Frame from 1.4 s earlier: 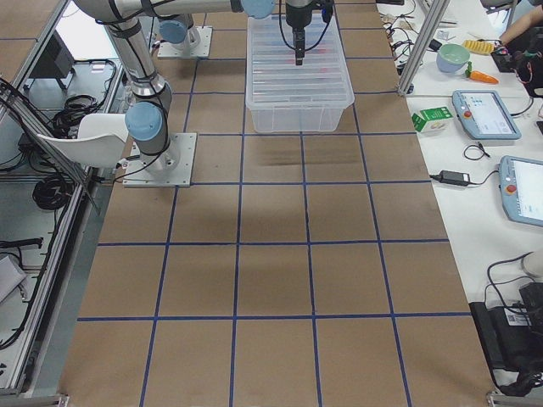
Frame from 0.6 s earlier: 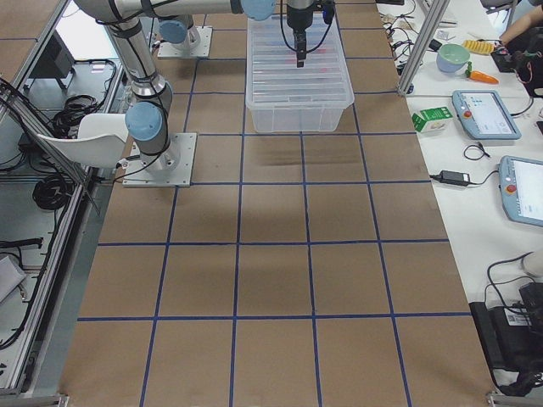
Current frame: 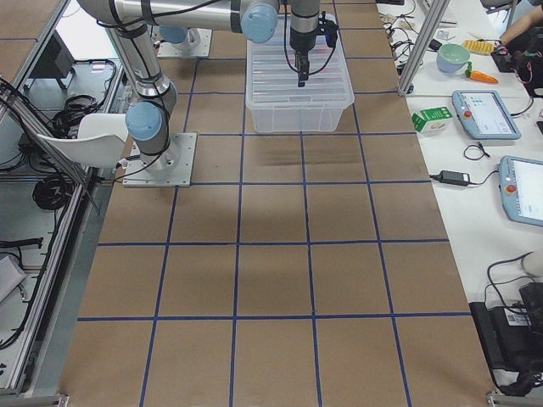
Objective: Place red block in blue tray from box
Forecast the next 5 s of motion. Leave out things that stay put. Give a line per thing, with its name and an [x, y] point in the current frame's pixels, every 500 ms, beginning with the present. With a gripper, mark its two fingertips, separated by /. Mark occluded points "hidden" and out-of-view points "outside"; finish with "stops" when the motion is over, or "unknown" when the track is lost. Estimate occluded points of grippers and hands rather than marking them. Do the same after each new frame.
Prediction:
clear plastic box lid: [299, 59] [299, 59] [299, 59] [299, 59] [299, 65] [299, 70] [300, 76] [300, 82] [299, 88] [299, 93] [299, 97]
right gripper: [301, 86]/[303, 81] [305, 98]/[306, 93] [308, 110]/[310, 104] [311, 122]/[313, 116] [312, 130]/[314, 124] [313, 138]/[316, 132] [313, 145]/[317, 139] [314, 152]/[317, 146] [313, 159]/[317, 153] [312, 165]/[316, 159] [310, 162]/[314, 156]

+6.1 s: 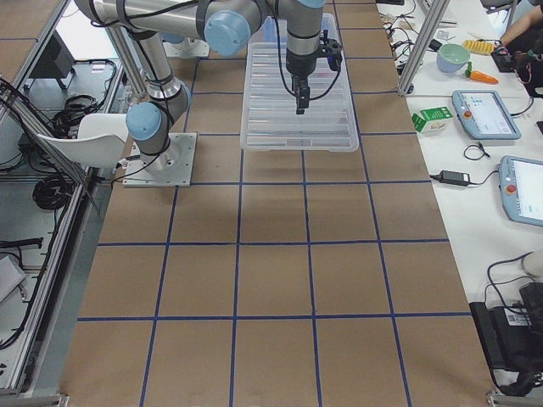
right gripper: [300, 114]/[303, 109] [301, 92]/[303, 87] [303, 69]/[303, 65] [303, 65]/[303, 60] [302, 65]/[303, 61] [302, 66]/[303, 61] [303, 67]/[304, 62] [304, 67]/[305, 63] [306, 70]/[306, 66] [310, 81]/[311, 75] [313, 98]/[315, 92]

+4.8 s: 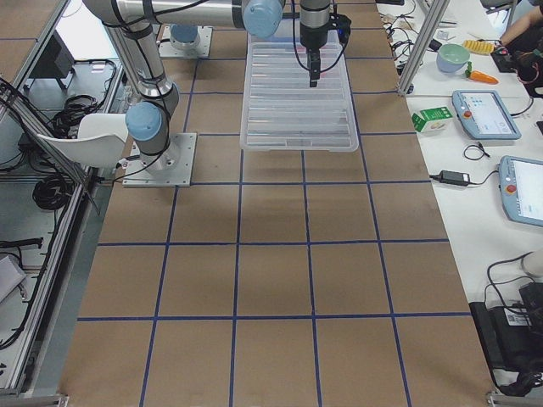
clear plastic box lid: [299, 97] [299, 97] [299, 97] [299, 97] [299, 92] [299, 87] [299, 81] [298, 74] [298, 66] [298, 59] [298, 59]
right gripper: [313, 87]/[315, 81] [312, 118]/[315, 112] [310, 148]/[315, 142] [309, 178]/[315, 173] [309, 172]/[315, 167] [309, 166]/[315, 160] [310, 158]/[316, 153] [311, 147]/[316, 142] [313, 136]/[317, 130] [314, 123]/[317, 118] [312, 104]/[314, 98]

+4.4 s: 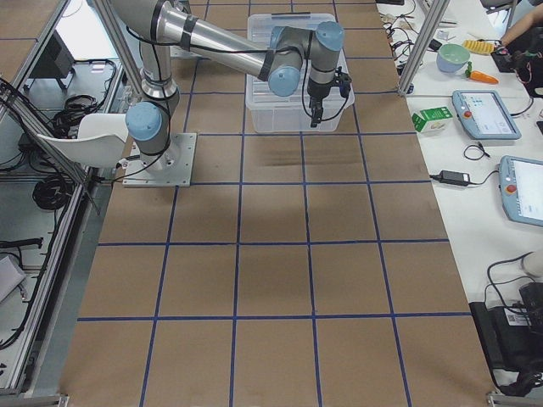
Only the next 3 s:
right gripper: [314, 127]/[317, 121] [312, 108]/[315, 102] [309, 89]/[310, 83] [302, 71]/[303, 67] [299, 61]/[299, 56] stops

